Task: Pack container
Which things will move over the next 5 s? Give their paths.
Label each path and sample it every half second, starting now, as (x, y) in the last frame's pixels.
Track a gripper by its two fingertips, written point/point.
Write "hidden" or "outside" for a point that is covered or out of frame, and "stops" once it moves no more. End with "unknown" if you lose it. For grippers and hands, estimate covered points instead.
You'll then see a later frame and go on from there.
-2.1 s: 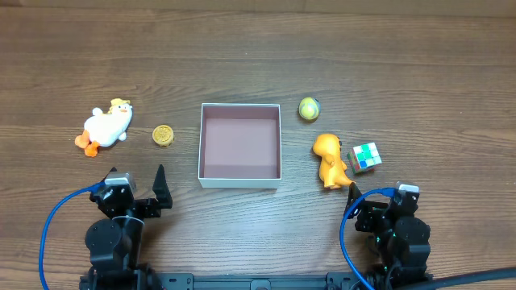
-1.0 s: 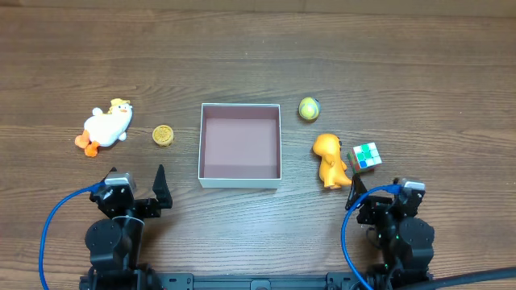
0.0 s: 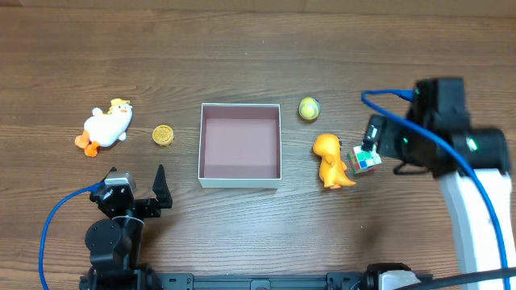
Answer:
multicolored puzzle cube: (364, 157) (364, 157) (364, 157) (364, 157) (363, 158) (363, 158) (365, 158) (367, 155) (367, 149) (338, 125) (303, 97)
robot's right gripper: (366, 135)/(410, 146) (356, 133)/(396, 141) (353, 145)/(390, 147) (349, 147)/(384, 145) (347, 155)/(382, 153) (348, 158)/(377, 157) (353, 161)/(383, 161) (357, 155)/(378, 157) (356, 151)/(375, 153) (371, 101)/(392, 103) (309, 84)/(330, 79)

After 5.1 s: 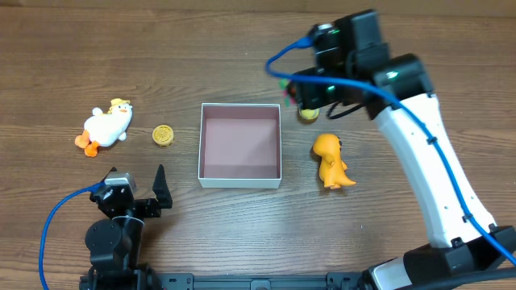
multicolored puzzle cube: (296, 91) (262, 107) (260, 114) (261, 120) (263, 123) (267, 125) (268, 126) (268, 127) (264, 128) (260, 129) (260, 129)
white box with pink interior: (240, 145) (239, 144) (235, 141) (232, 138) (231, 138) (235, 139) stops
robot's right gripper: (287, 92)/(308, 85) (249, 111)/(269, 103) (251, 113)/(272, 109) (252, 115)/(273, 113) (252, 120)/(273, 119) (258, 123)/(279, 121) (258, 121)/(279, 124) (262, 118)/(282, 127) (264, 121)/(284, 129) (259, 121)/(290, 133) (255, 123)/(292, 129)

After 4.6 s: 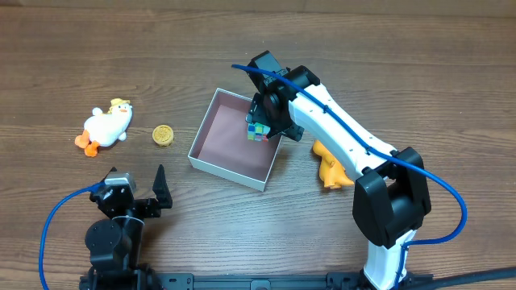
multicolored puzzle cube: (260, 129) (260, 129) (260, 129) (260, 129) (267, 131) (270, 131) (276, 131) (282, 130) (282, 130) (276, 131) (272, 134)
white box with pink interior: (236, 139) (236, 139) (236, 139) (236, 139) (236, 139) (238, 139) (242, 139) (247, 138) (247, 138) (243, 147) (240, 150)
robot's right gripper: (258, 120)/(290, 132) (255, 121)/(293, 126) (221, 114)/(258, 110) (224, 124)/(239, 122) (235, 131)/(246, 130) (242, 128)/(254, 127) (248, 123)/(260, 121) (249, 124)/(266, 121) (216, 147)/(234, 139) (206, 169)/(224, 159) (206, 177)/(224, 166)

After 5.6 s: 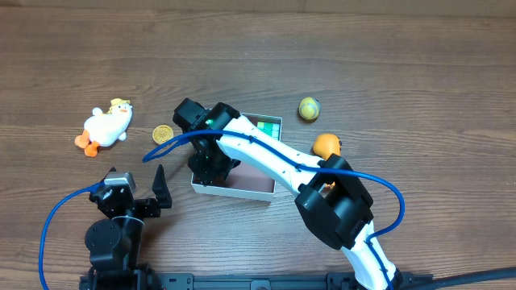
yellow-green ball with eye: (309, 109) (309, 109) (309, 109) (308, 109) (306, 109) (307, 114) (310, 121) (306, 124) (302, 123) (308, 99) (280, 107)
robot's right gripper: (204, 182)/(221, 170) (225, 155)/(245, 145) (236, 96)/(260, 88) (310, 73)/(333, 76) (306, 101)/(328, 104) (298, 107)/(323, 110) (301, 115)/(322, 118) (295, 123)/(311, 125) (297, 123)/(308, 124) (305, 97)/(316, 98) (271, 100)/(283, 98)

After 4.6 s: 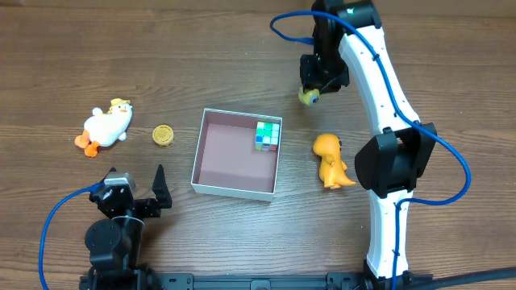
yellow-green ball with eye: (309, 94) (273, 111) (237, 127) (231, 130) (225, 134) stops
robot's right gripper: (306, 91)/(317, 92) (257, 108)/(269, 105) (234, 128)/(245, 122) (235, 135)/(245, 129) (236, 132)/(250, 124) (247, 107)/(264, 99) (302, 76)/(321, 76) (324, 79)/(345, 81) (342, 70)/(367, 73) (343, 149)/(367, 152) (331, 156)/(353, 158)

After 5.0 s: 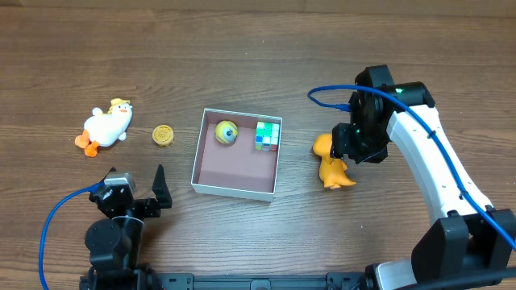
orange toy dinosaur: (331, 162) (331, 162) (331, 162) (332, 154) (332, 133) (333, 112) (316, 108) (272, 129) (228, 151) (237, 161) (245, 172)
robot's right gripper: (331, 156)/(353, 158) (328, 164)/(347, 166) (325, 161)/(343, 163) (324, 164)/(339, 165) (331, 164)/(331, 164) (341, 126)/(341, 126) (289, 120)/(289, 120) (244, 147)/(244, 147) (241, 151)/(241, 151) (250, 154)/(250, 154) (255, 171)/(255, 171)

